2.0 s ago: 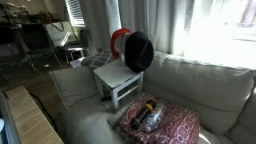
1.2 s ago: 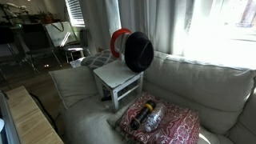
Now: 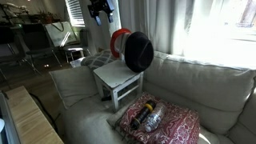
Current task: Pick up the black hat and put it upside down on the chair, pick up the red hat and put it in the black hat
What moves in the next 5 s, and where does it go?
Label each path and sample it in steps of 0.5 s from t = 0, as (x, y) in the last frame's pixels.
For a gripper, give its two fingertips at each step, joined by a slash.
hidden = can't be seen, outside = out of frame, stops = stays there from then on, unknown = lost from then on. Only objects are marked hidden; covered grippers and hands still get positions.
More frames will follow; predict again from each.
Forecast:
black hat: (139, 52) (139, 52) (139, 52) (139, 52) (139, 52) (140, 52) (141, 52) (141, 52) (146, 51) (159, 46) (160, 46)
gripper: (112, 22)/(101, 26) (126, 28)/(117, 31) (127, 28)/(119, 31) (131, 30)/(123, 33) (133, 33)/(127, 36) (135, 35)/(130, 38) (135, 38)/(131, 40) (134, 41)/(133, 41) (137, 40)/(136, 40) (152, 29)/(152, 30) (154, 25)/(154, 25)

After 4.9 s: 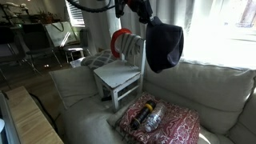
black hat: (164, 45) (135, 49) (118, 46) (112, 47) (102, 50) (102, 49) (104, 55) (106, 60) (107, 63) stops
gripper: (155, 25)/(155, 25) (131, 30)/(131, 30) (116, 28)/(115, 28) (110, 32)/(110, 32) (104, 39)/(104, 39) (103, 40)/(103, 40) (106, 47)/(106, 47) (108, 59)/(108, 58) (107, 64)/(108, 58) (111, 57)/(112, 48) (111, 39)/(108, 31)

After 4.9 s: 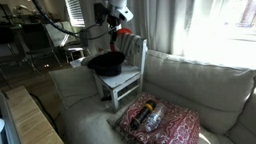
red hat: (121, 43) (121, 43) (121, 42) (116, 41) (109, 36) (104, 30) (107, 27) (107, 28) (103, 29) (100, 30) (97, 34)
gripper: (111, 43)/(109, 34) (113, 34)/(107, 26) (119, 36)/(113, 30) (117, 34)/(115, 32) (114, 30)/(114, 30) (111, 22)/(110, 22) (114, 11)/(114, 11) (114, 11)/(114, 11) (108, 11)/(108, 11) (103, 13)/(103, 13) (102, 14)/(102, 14)

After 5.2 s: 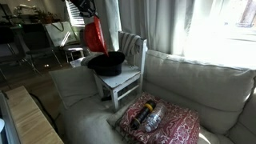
black hat: (107, 64) (107, 64) (108, 64) (109, 64) (112, 63) (114, 66) (114, 68) (114, 68) (114, 69) (115, 70) (115, 70)
red hat: (96, 36) (98, 40) (104, 42) (108, 46) (108, 50) (109, 55) (109, 58) (109, 58) (109, 57) (110, 54) (111, 51)
gripper: (100, 19)/(99, 19) (100, 21)/(100, 21) (103, 25)/(102, 25) (103, 30)/(103, 31) (100, 37)/(98, 39) (98, 42)/(95, 46) (97, 40)/(89, 49) (97, 41)/(89, 49) (101, 44)/(93, 50) (100, 48)/(97, 50) (98, 46)/(98, 47)

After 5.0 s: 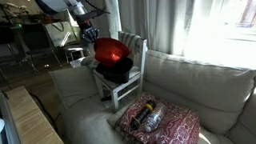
red hat: (111, 51) (113, 46) (114, 48) (110, 53) (109, 51) (115, 46) (116, 50) (111, 60) (111, 63) (112, 61) (112, 58)
gripper: (98, 46)/(98, 47) (102, 41)/(101, 41) (104, 40)/(103, 41) (100, 46)/(100, 46) (101, 42)/(101, 43) (106, 39)/(105, 39) (105, 44)/(105, 45) (97, 58)/(97, 58) (97, 63)/(97, 64) (100, 58)/(99, 58) (100, 52)/(99, 52)

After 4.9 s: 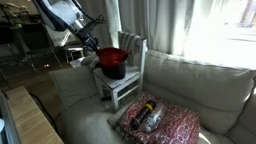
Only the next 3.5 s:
gripper: (100, 52)/(100, 53) (100, 49)/(98, 51) (103, 41)/(97, 48) (108, 28)/(99, 36) (108, 12)/(95, 20) (106, 1)/(93, 8) outside outside

